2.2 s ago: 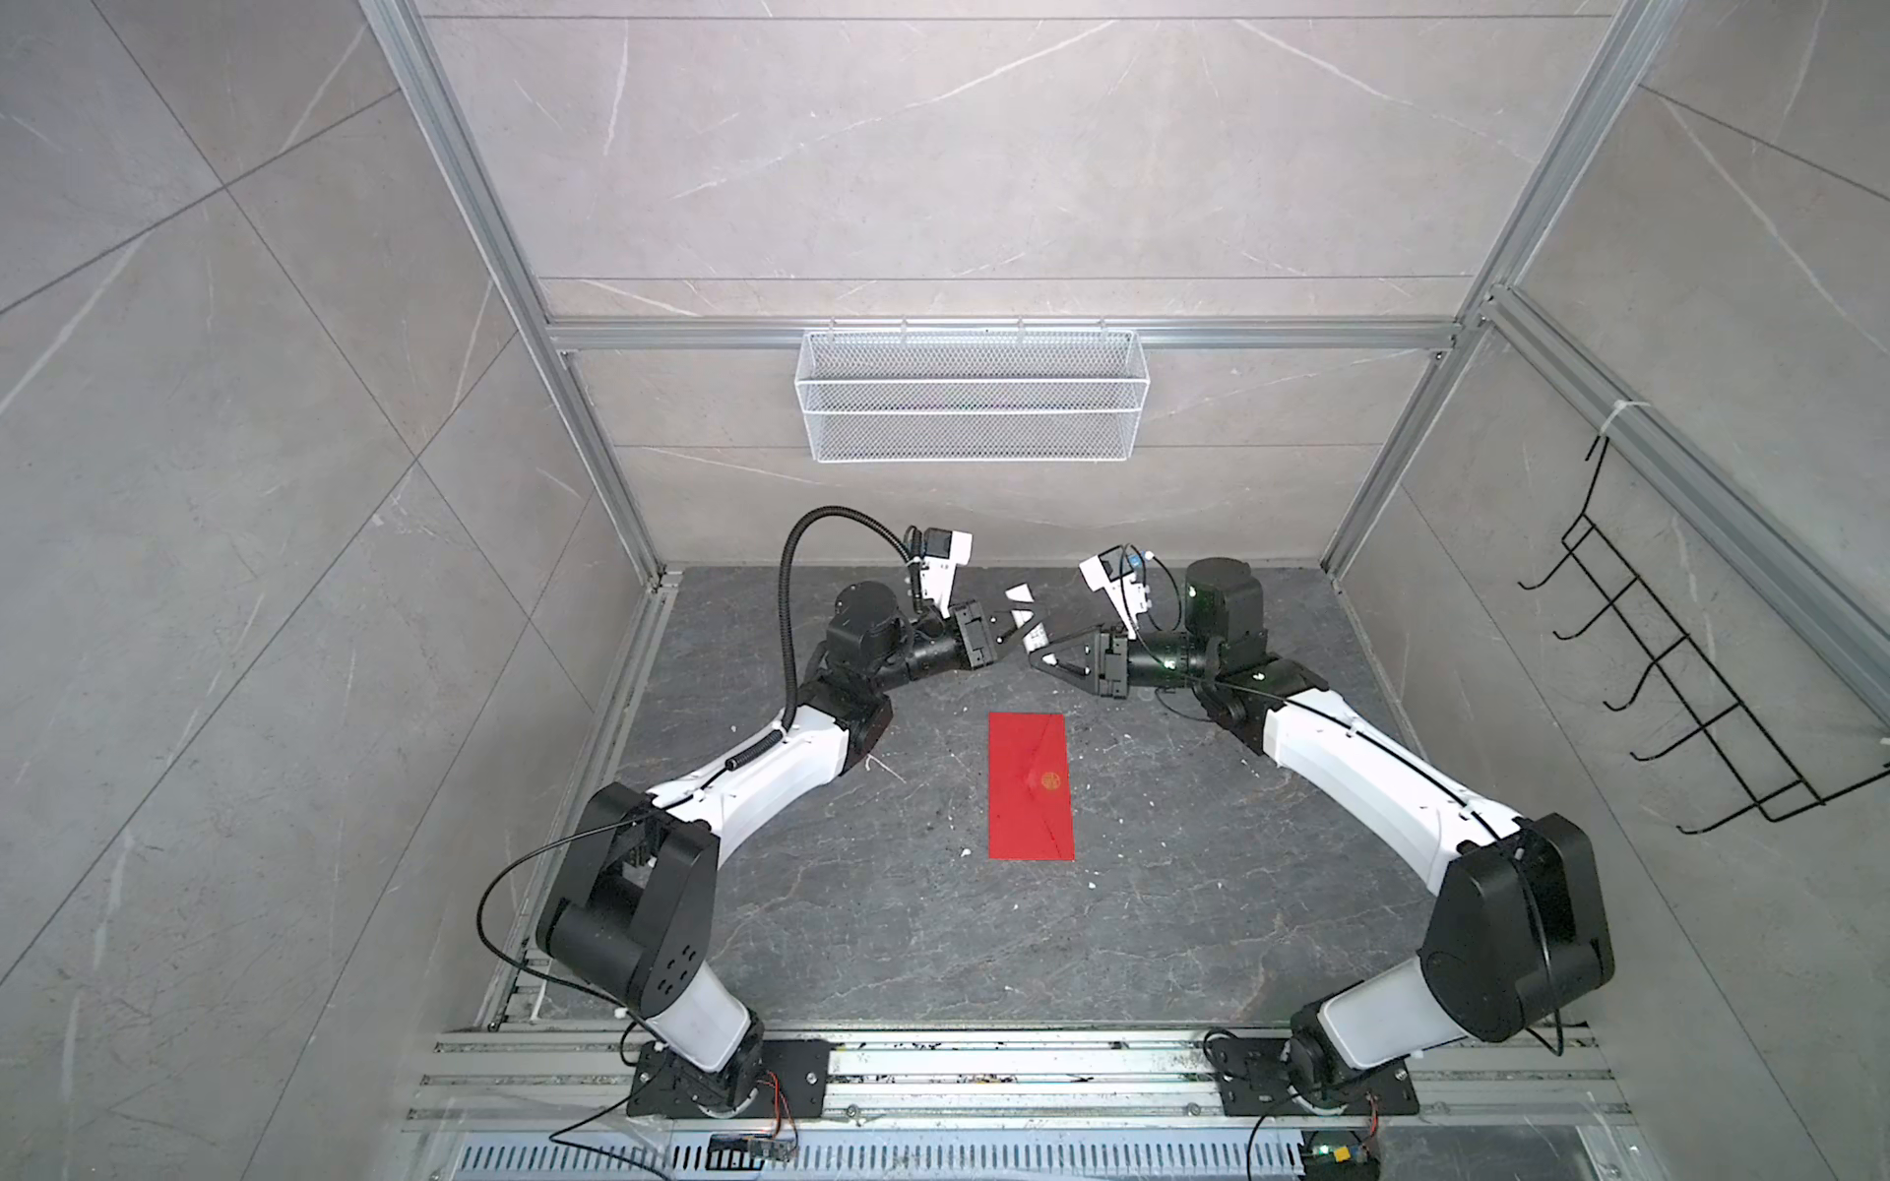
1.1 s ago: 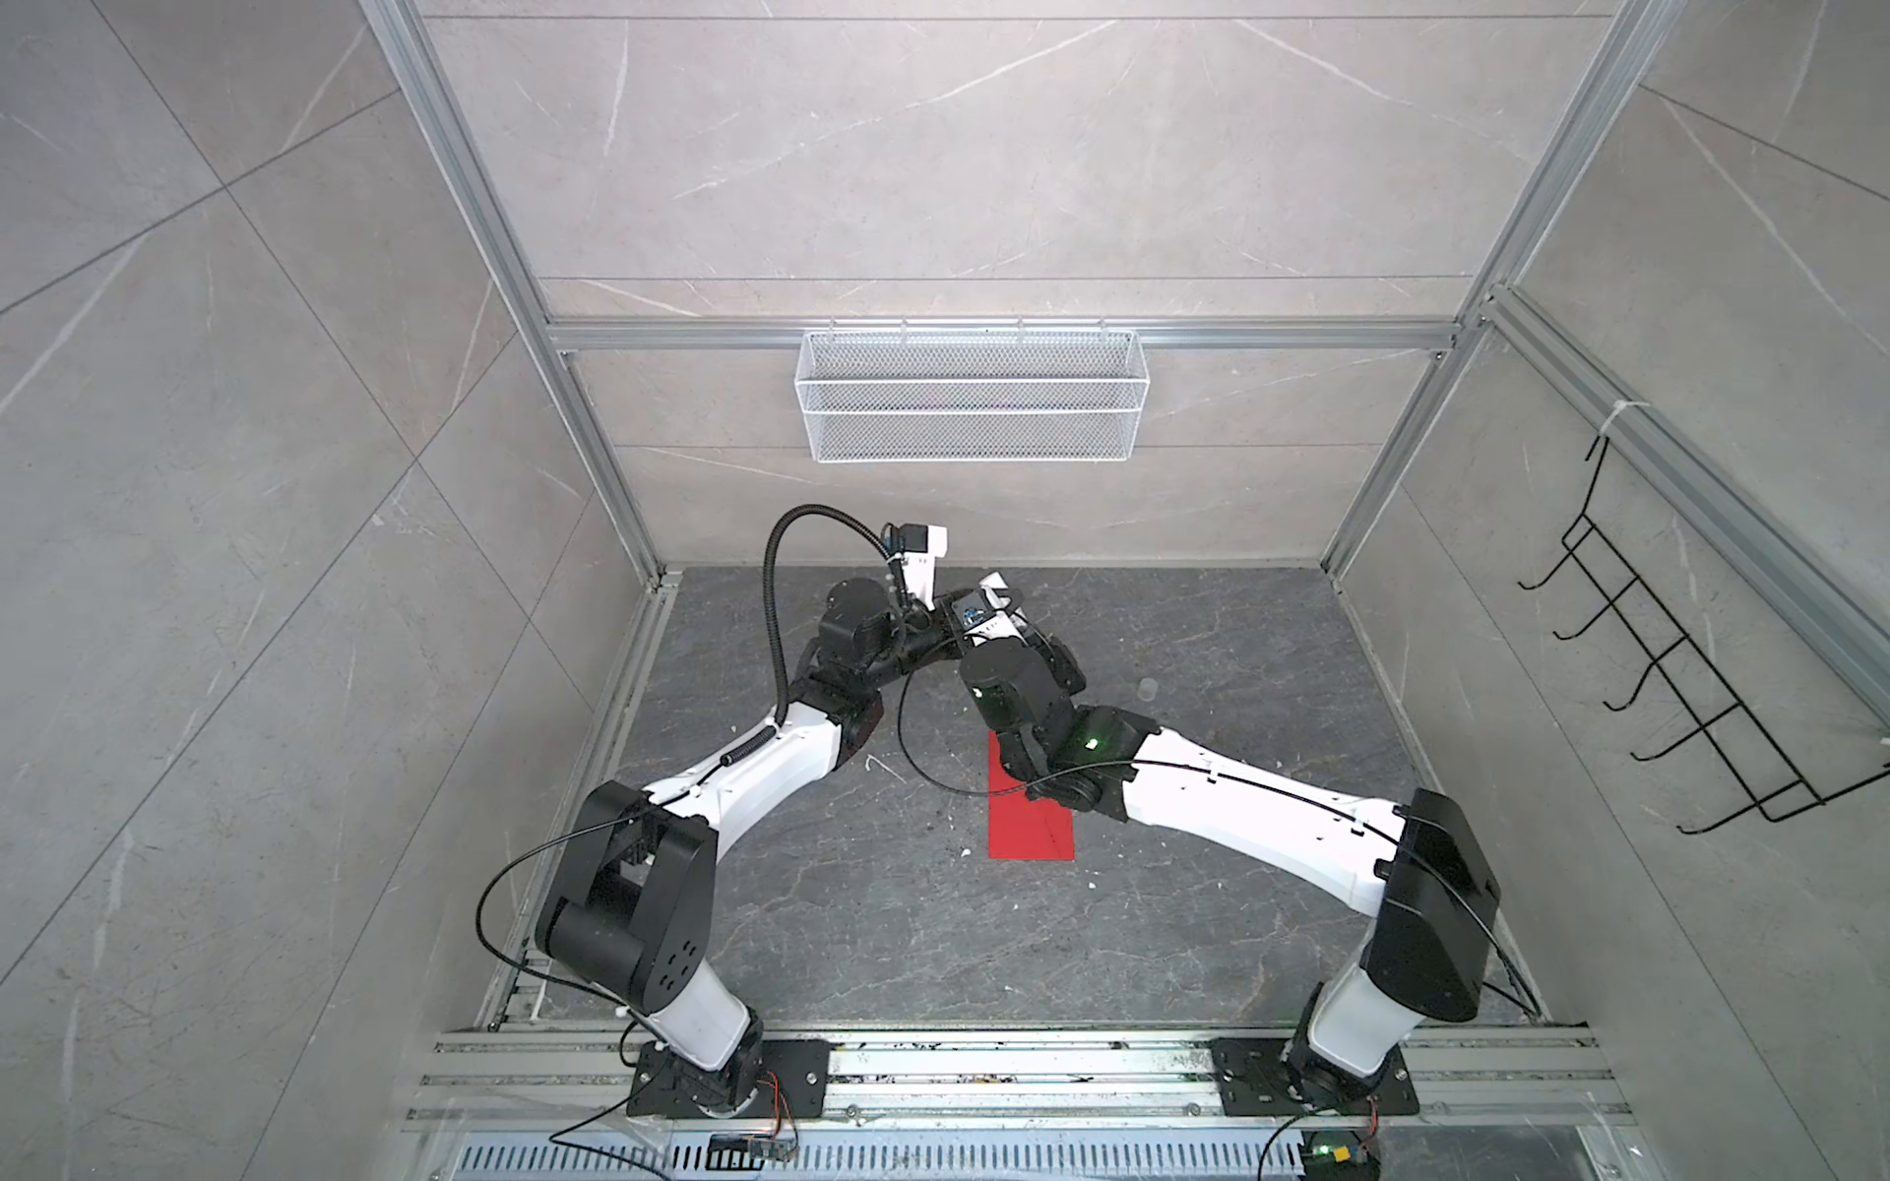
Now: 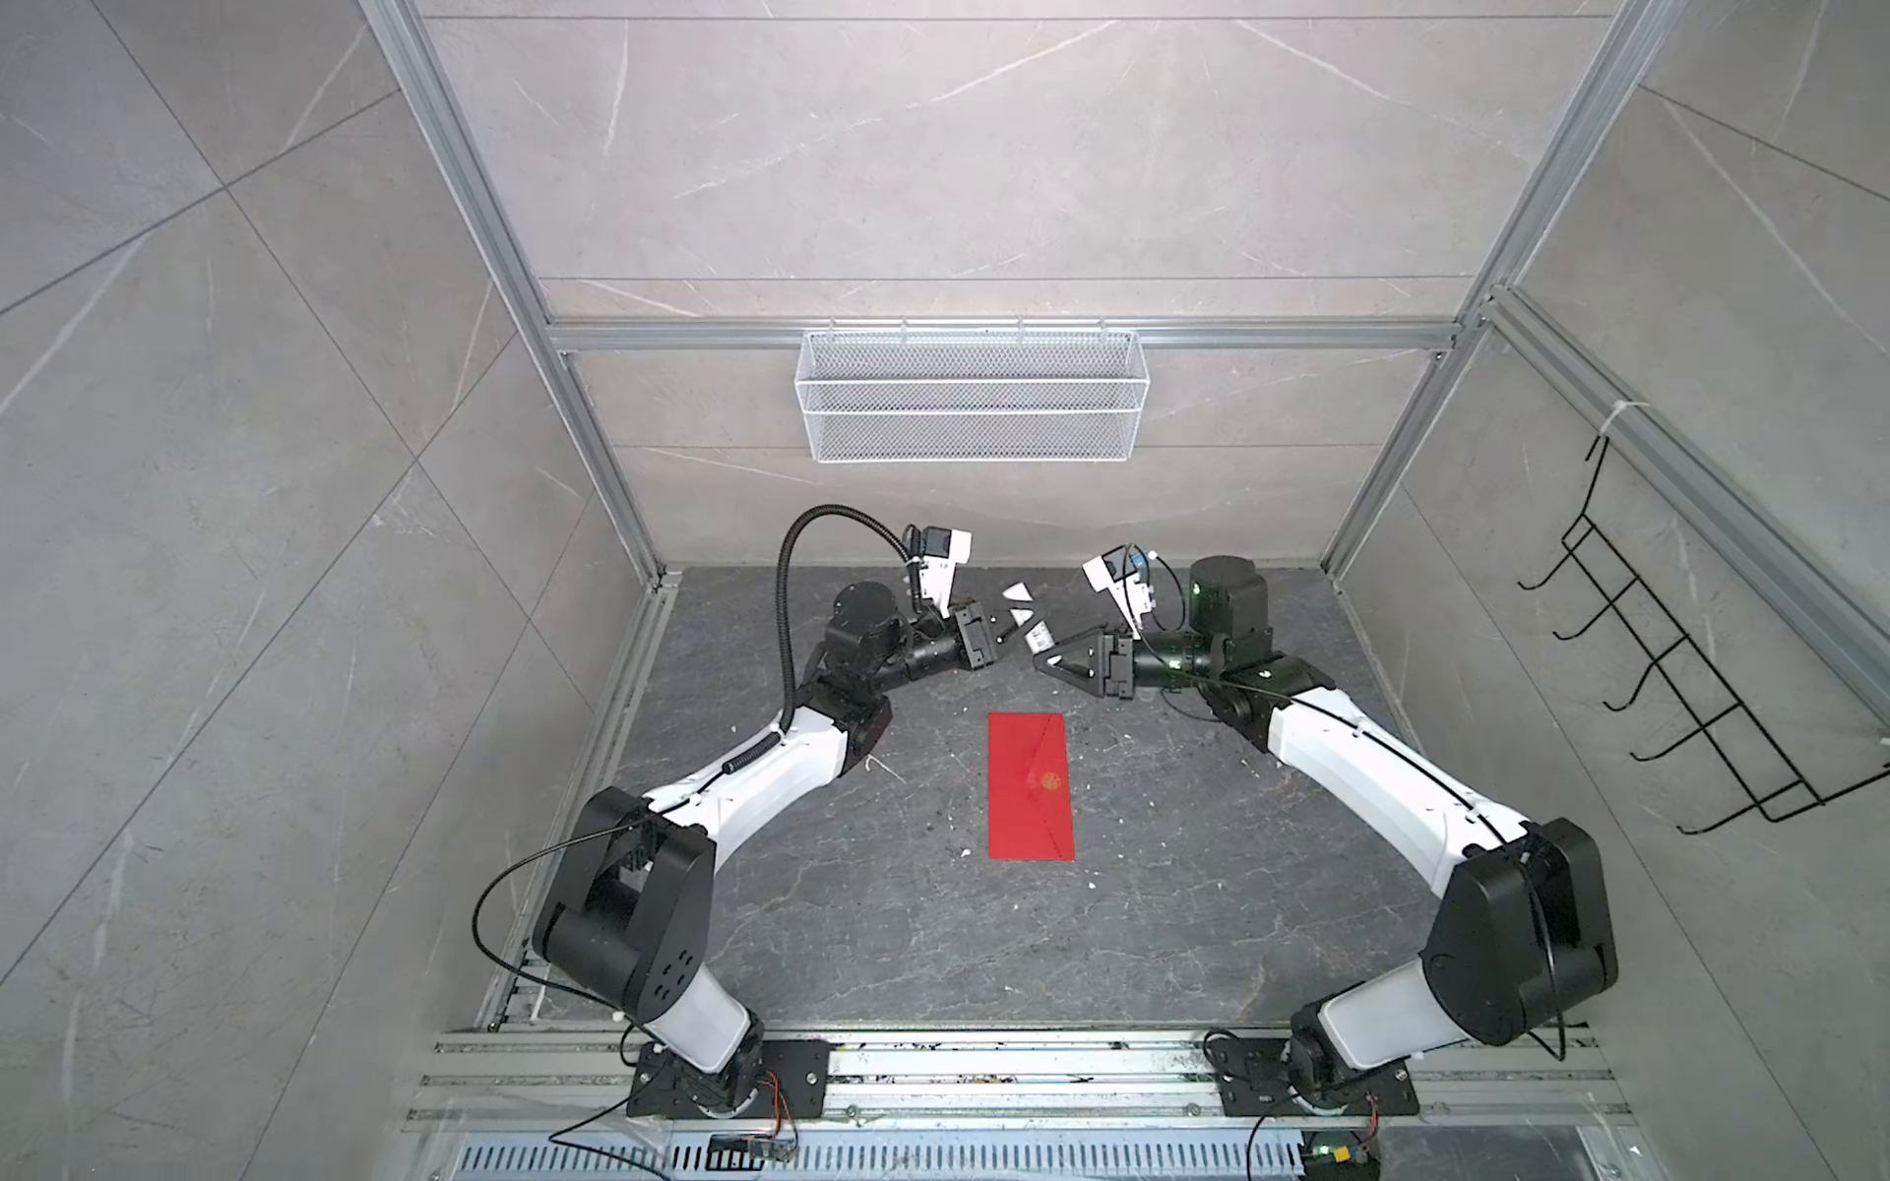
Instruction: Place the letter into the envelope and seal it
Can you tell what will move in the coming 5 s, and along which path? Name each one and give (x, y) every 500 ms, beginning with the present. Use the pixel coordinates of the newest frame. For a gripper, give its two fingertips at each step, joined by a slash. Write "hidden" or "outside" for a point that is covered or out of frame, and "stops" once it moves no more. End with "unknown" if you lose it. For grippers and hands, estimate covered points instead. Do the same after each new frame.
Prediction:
white glue stick: (1028, 617) (1022, 614) (1015, 611) (1013, 611) (1012, 646) (987, 681) (992, 707) (1013, 749) stops
robot's left gripper: (1036, 610)/(1043, 610) (1032, 609)/(1040, 608) (1021, 604)/(1029, 602) (1021, 607)/(1029, 605) (1017, 621)/(1027, 629) (992, 662)/(1001, 678) (994, 683)/(1003, 699) (1022, 734)/(1030, 749) (1032, 725)/(1039, 741) stops
robot's right gripper: (1034, 661)/(1040, 655) (1032, 654)/(1037, 651) (1024, 644)/(1041, 634) (1022, 644)/(1050, 626) (1039, 676)/(1085, 634) (1043, 706)/(1082, 657) (1035, 710)/(1067, 649) (1049, 707)/(1086, 665) (1031, 717)/(1058, 688) (1019, 728)/(1042, 704) (1014, 725)/(1029, 709)

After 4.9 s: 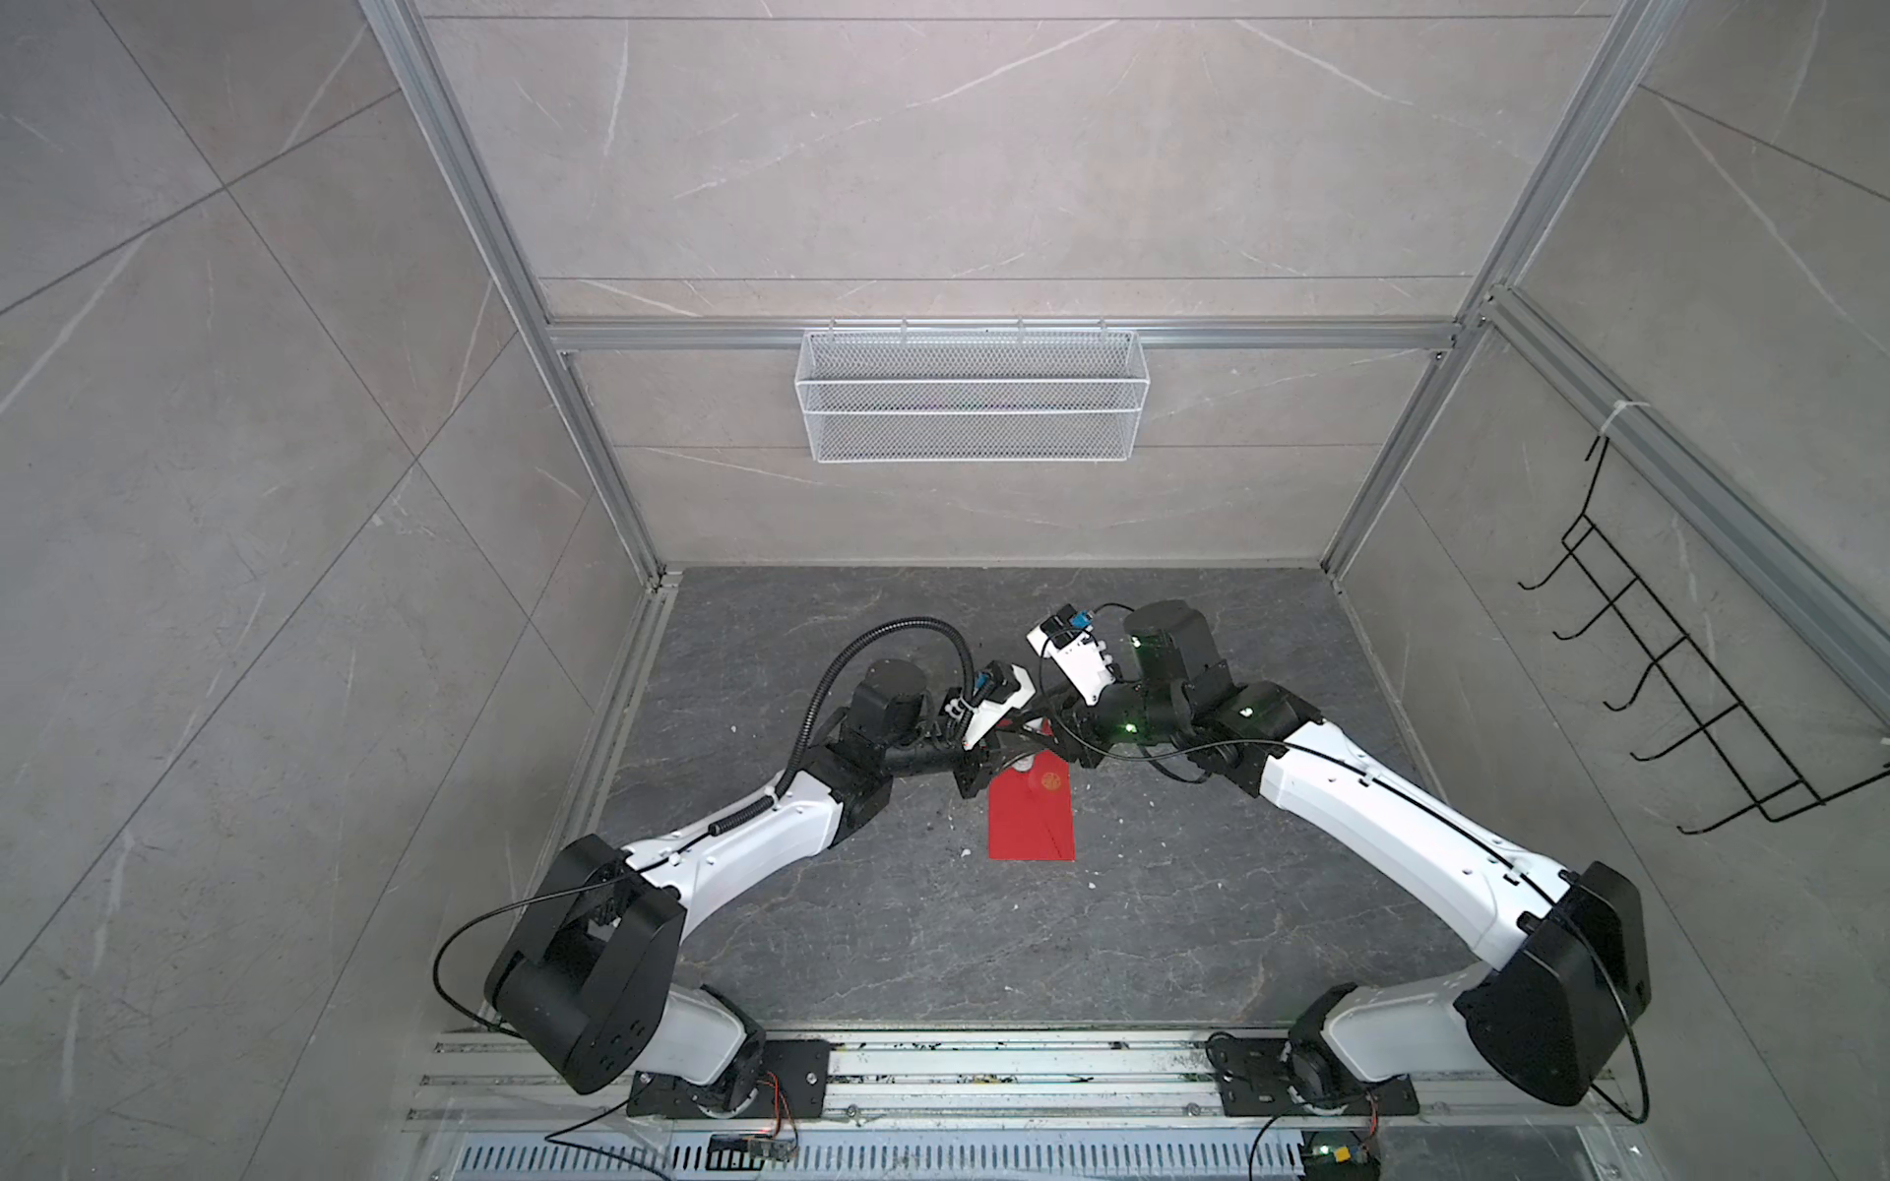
robot's right gripper: (1015, 725)/(1032, 708) (1014, 718)/(1023, 709) (1012, 710)/(1022, 702) (1014, 705)/(1023, 697) (1019, 696)/(1029, 689) (1026, 676)/(1037, 670) (1019, 673)/(1042, 662) (1091, 634)/(1159, 621) (1135, 651)/(1202, 655) (1138, 672)/(1201, 677) (1139, 692)/(1195, 694)

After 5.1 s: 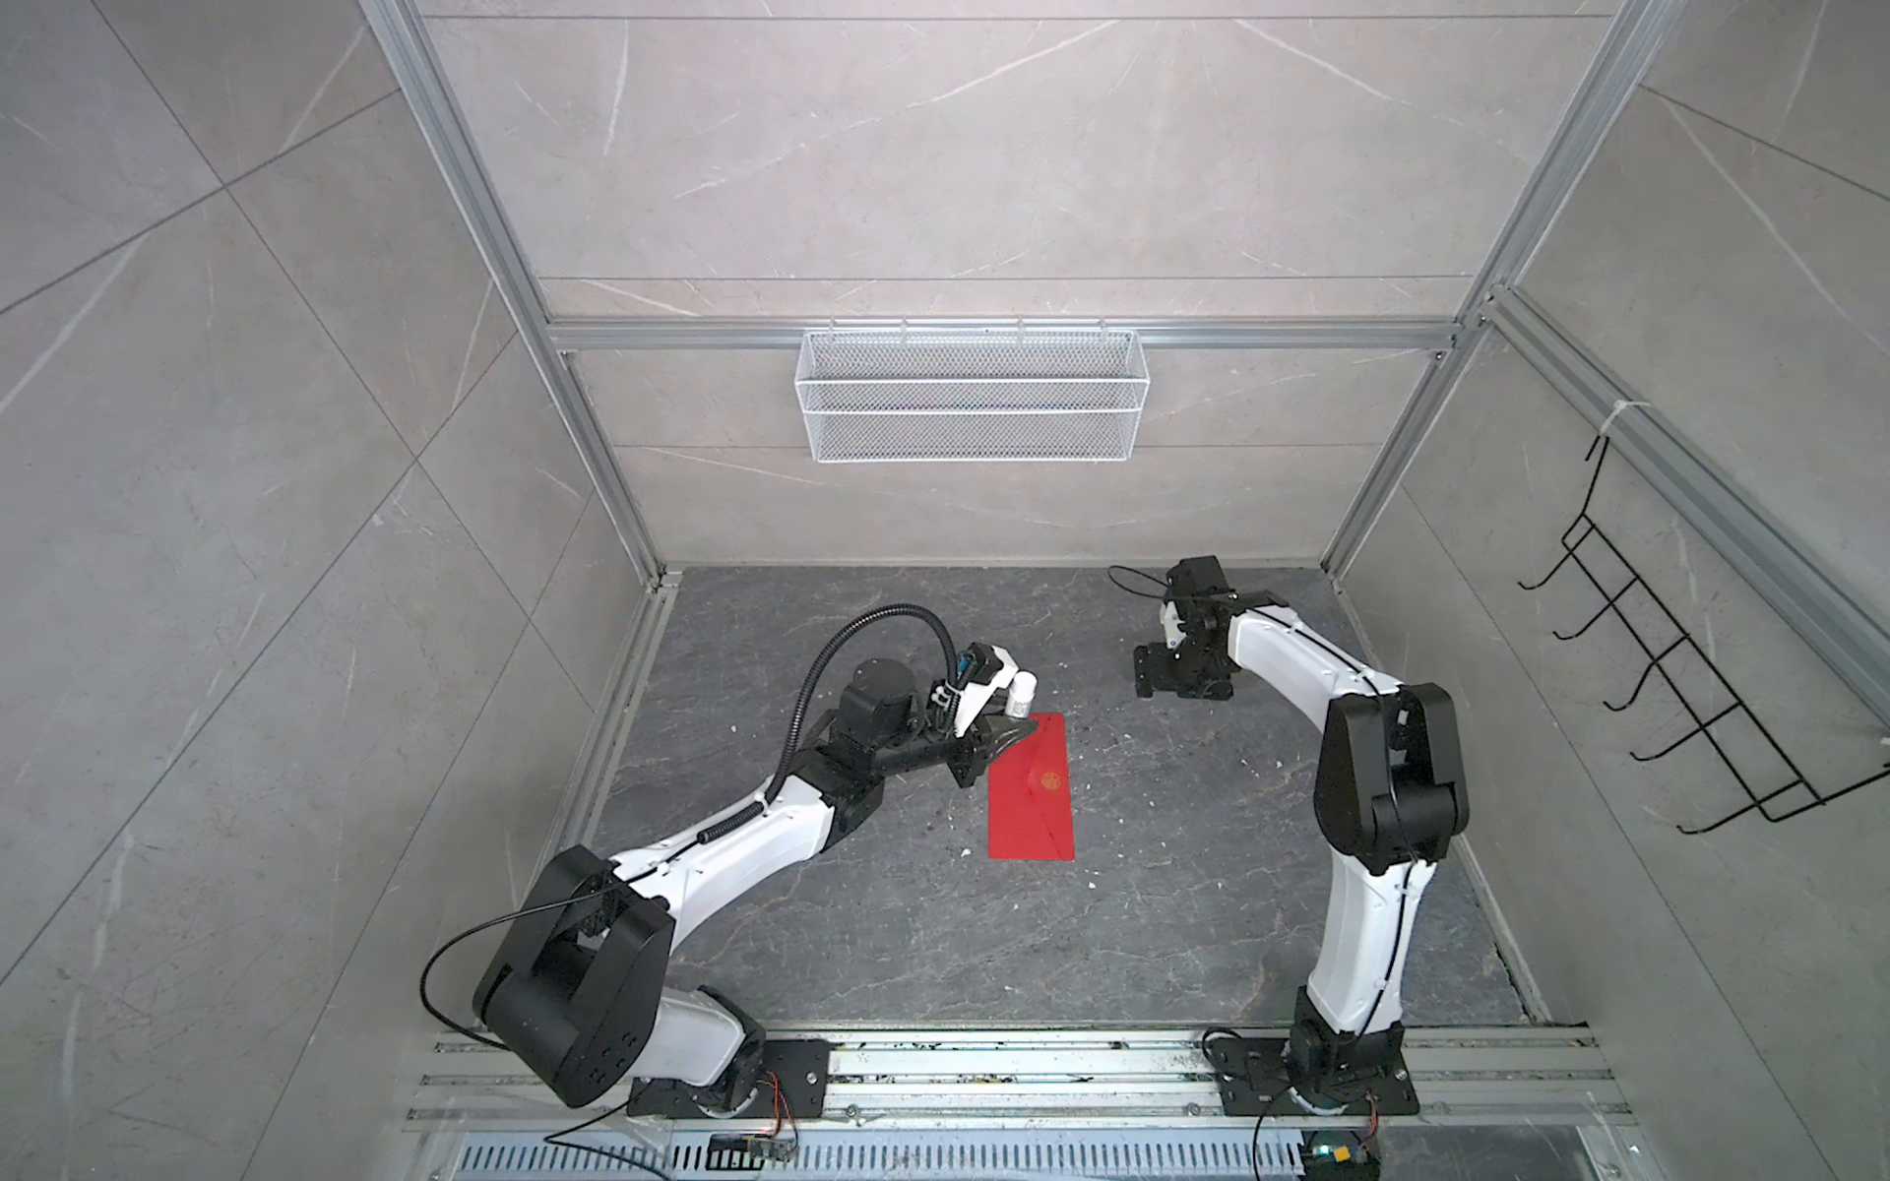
translucent glue cap: (1149, 688) (1149, 688) hidden hidden hidden hidden hidden hidden (1075, 673) (1059, 686) (1043, 700)
robot's right gripper: (1139, 690)/(1192, 691) (1140, 679)/(1175, 679) (1138, 686)/(1163, 685) (1137, 687)/(1158, 685) (1137, 689)/(1159, 687) (1139, 689)/(1157, 687) (1144, 681)/(1159, 680) (1133, 627)/(1147, 626) (1061, 677)/(1071, 673) (1046, 689)/(1055, 686) (1039, 700)/(1048, 696)

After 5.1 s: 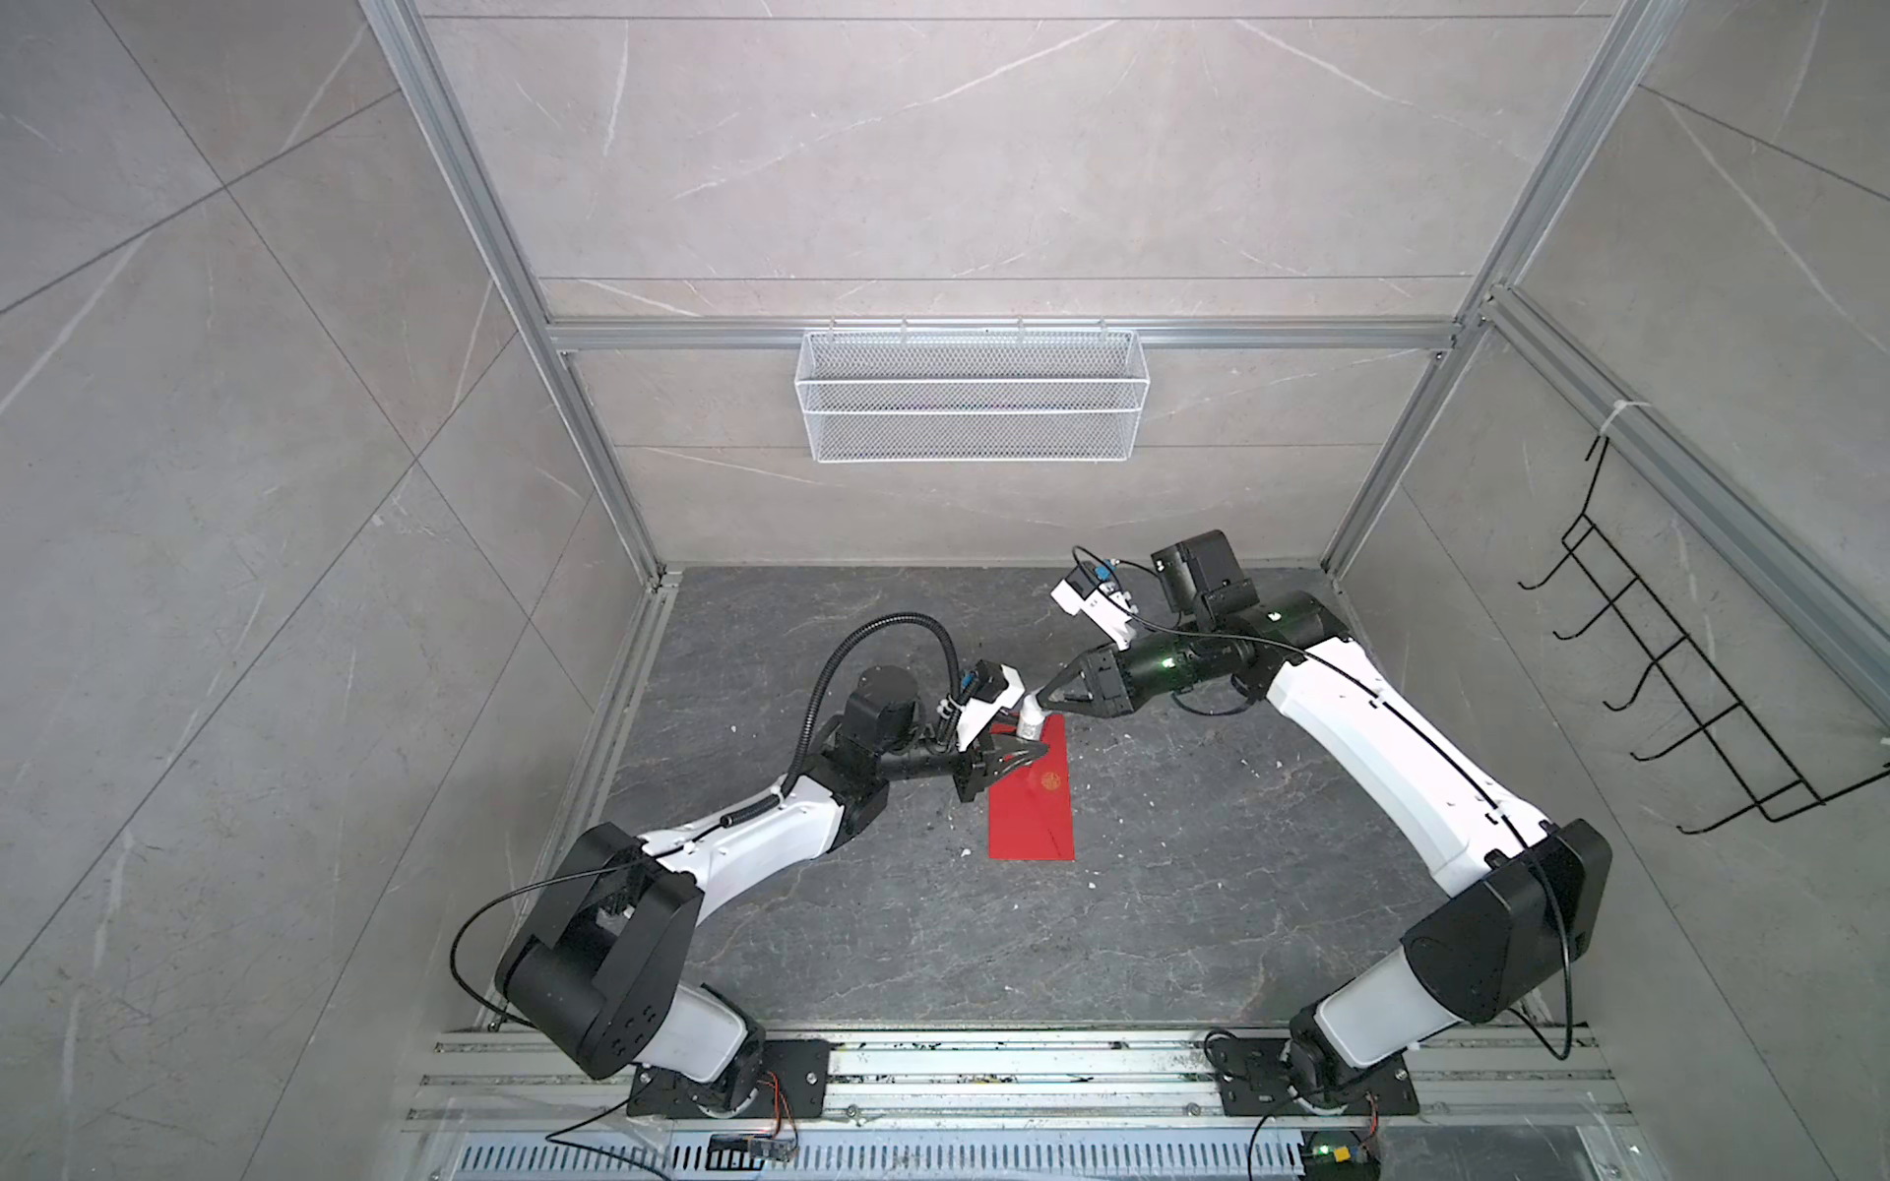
white glue stick: (1028, 726) (1022, 723) (1022, 732) (1022, 742) (1021, 752) (1017, 764) (1012, 767) (1018, 741) (1025, 714) stops
translucent glue cap: (1039, 703) (1028, 700) (1028, 709) (1028, 718) (1027, 729) (1023, 744) (1017, 747) (1023, 719) (1028, 690) stops
robot's left gripper: (1039, 733)/(1046, 749) (1035, 731)/(1042, 747) (1035, 739)/(1041, 754) (1035, 747)/(1041, 762) (1035, 754)/(1041, 769) (1025, 770)/(1032, 784) (1020, 775)/(1027, 788) (1033, 731)/(1040, 746) (1038, 716)/(1045, 732) stops
robot's right gripper: (1039, 702)/(1048, 697) (1029, 699)/(1038, 694) (1025, 708)/(1036, 699) (1022, 716)/(1033, 705) (1022, 728)/(1032, 717) (1016, 751)/(1025, 741) (1009, 755)/(1019, 746) (1010, 717)/(1029, 698) (1020, 672)/(1074, 627) (1063, 648)/(1128, 619) (1052, 656)/(1113, 631)

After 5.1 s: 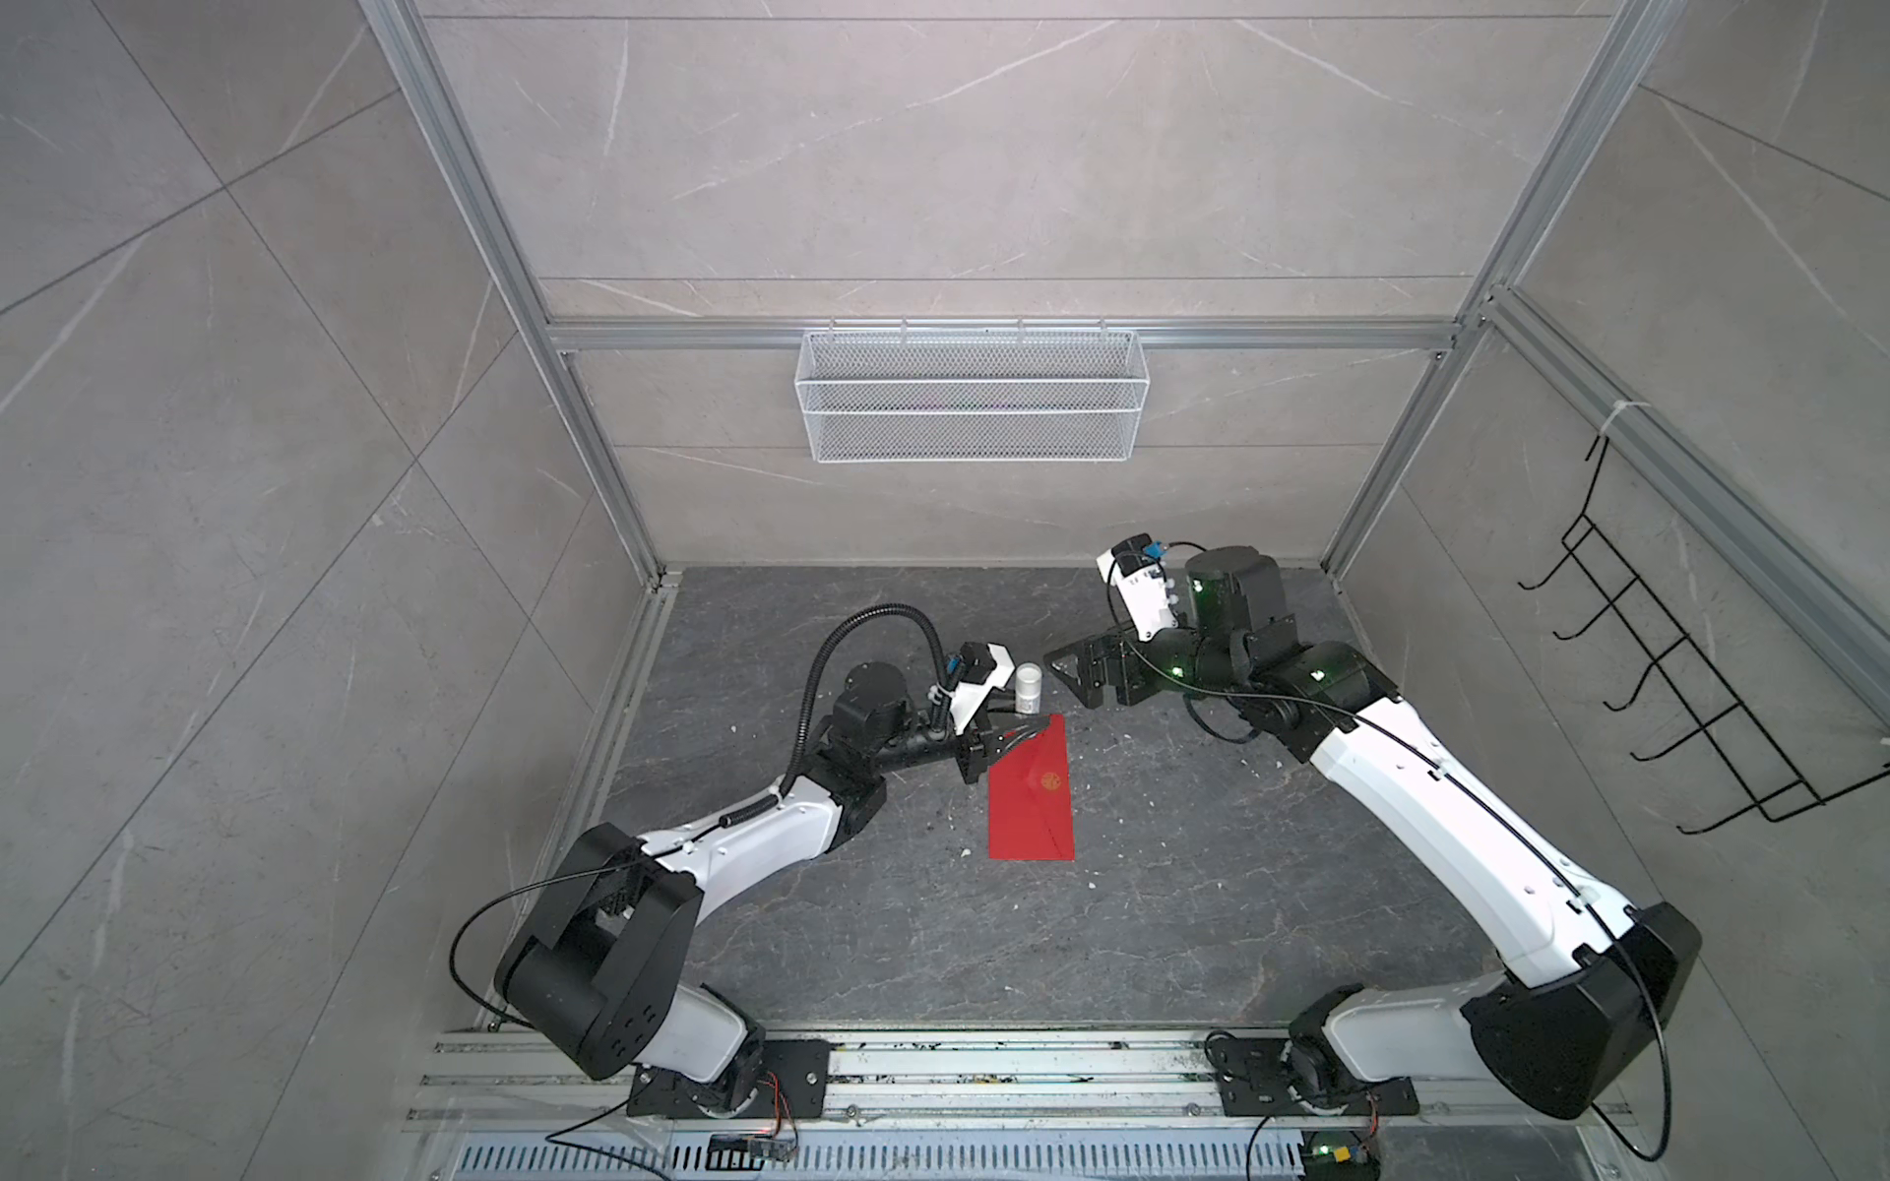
white glue stick: (1028, 703) (1028, 703) (1025, 705) (985, 706) (937, 743) (915, 761) (913, 768) (918, 771) (923, 775) stops
translucent glue cap: (1028, 679) (1028, 679) (1025, 682) (987, 680) (937, 717) hidden hidden hidden hidden (936, 750) (937, 750)
robot's left gripper: (1039, 704)/(1047, 719) (1039, 704)/(1047, 719) (1038, 711)/(1045, 726) (994, 725)/(1006, 732) (933, 761)/(946, 759) (912, 782)/(926, 779) (906, 789)/(927, 785) (909, 785)/(929, 780) (897, 772)/(931, 763) (762, 713)/(829, 702) (699, 777)/(769, 765)
robot's right gripper: (1047, 660)/(1105, 635) (1030, 664)/(1083, 640) (1030, 669)/(1083, 645) (1073, 623)/(1139, 603) (1078, 637)/(1145, 621) (1089, 655)/(1156, 641) (1098, 662)/(1166, 649) (1103, 662)/(1170, 650) (1111, 663)/(1178, 653) (1178, 687)/(1246, 696) (1217, 725)/(1290, 740)

